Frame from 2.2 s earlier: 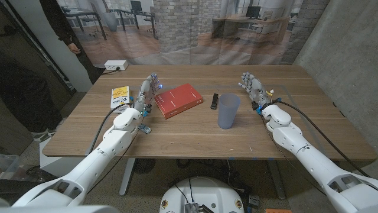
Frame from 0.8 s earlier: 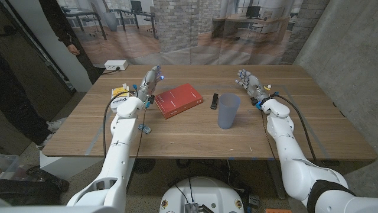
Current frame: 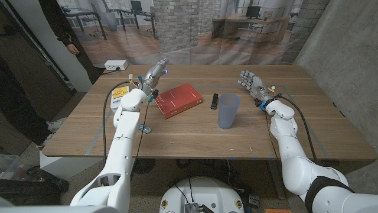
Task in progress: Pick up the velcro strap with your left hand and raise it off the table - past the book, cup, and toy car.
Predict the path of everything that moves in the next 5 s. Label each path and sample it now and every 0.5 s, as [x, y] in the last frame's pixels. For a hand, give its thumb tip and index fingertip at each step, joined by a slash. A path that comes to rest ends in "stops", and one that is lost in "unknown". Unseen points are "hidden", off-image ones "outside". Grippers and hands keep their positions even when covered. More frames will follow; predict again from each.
left robot hand: [167, 71]/[167, 60] [168, 66]/[171, 56] [171, 62]/[175, 53] [175, 58]/[180, 51] [179, 54]/[185, 49] [189, 48]/[188, 43] [193, 48]/[193, 42] [197, 48]/[199, 41] [201, 49]/[202, 41] [204, 50]/[207, 42] [207, 52]/[211, 42]
right robot hand: [238, 82]/[242, 73] [239, 82]/[243, 73] [241, 81]/[245, 72] [243, 80]/[246, 72] [245, 80]/[248, 72] [246, 80]/[250, 72] [248, 80]/[253, 72] [251, 81]/[255, 73] [252, 82]/[257, 74] stops

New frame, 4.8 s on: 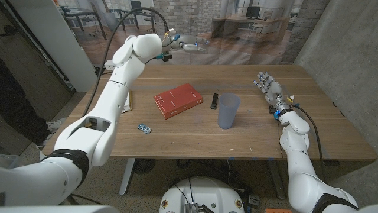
left robot hand: [206, 51]/[210, 42] [209, 53]/[215, 42] [213, 55]/[220, 44] [215, 57]/[225, 46] [217, 60]/[230, 49] [217, 63]/[234, 53] [217, 66]/[235, 58] [216, 69]/[236, 63] [215, 71]/[235, 67] [215, 73]/[234, 72] [213, 76]/[233, 76]

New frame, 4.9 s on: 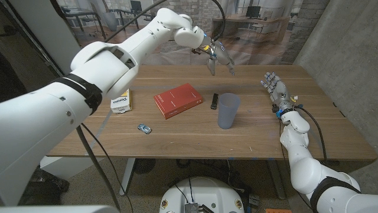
left robot hand: [213, 75]/[234, 75] [212, 79]/[232, 79] [211, 82]/[230, 82] [210, 84]/[228, 85] [209, 86]/[226, 87] [208, 88]/[225, 89] [207, 89]/[224, 91] [207, 91]/[223, 92] [206, 93]/[222, 94] stops

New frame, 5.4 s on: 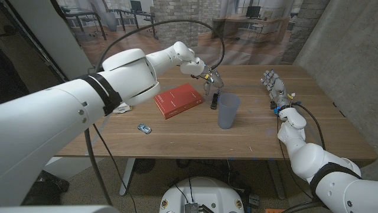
black velcro strap: [214, 101] [214, 101] [212, 101] [210, 101] [208, 100] [209, 96] [210, 91] [211, 87] [214, 83] [215, 78] [214, 71]
left robot hand: [207, 95]/[219, 96] [210, 95]/[222, 95] [211, 96]/[222, 96] [211, 96]/[220, 97] [212, 96]/[217, 98] [213, 91]/[216, 93] [214, 85]/[216, 87] [216, 81]/[218, 83] [218, 76]/[220, 78] [219, 71]/[221, 73] [218, 64]/[220, 66]

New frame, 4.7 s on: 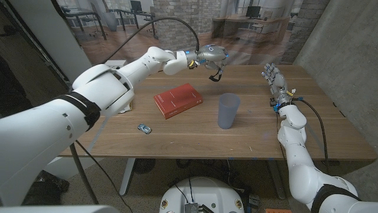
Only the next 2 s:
black velcro strap: [216, 76] [213, 67] [212, 60] [211, 54] [210, 49]
left robot hand: [219, 69]/[221, 71] [217, 61]/[219, 63] [215, 54]/[217, 57] [214, 47]/[217, 51] [213, 41]/[216, 46]

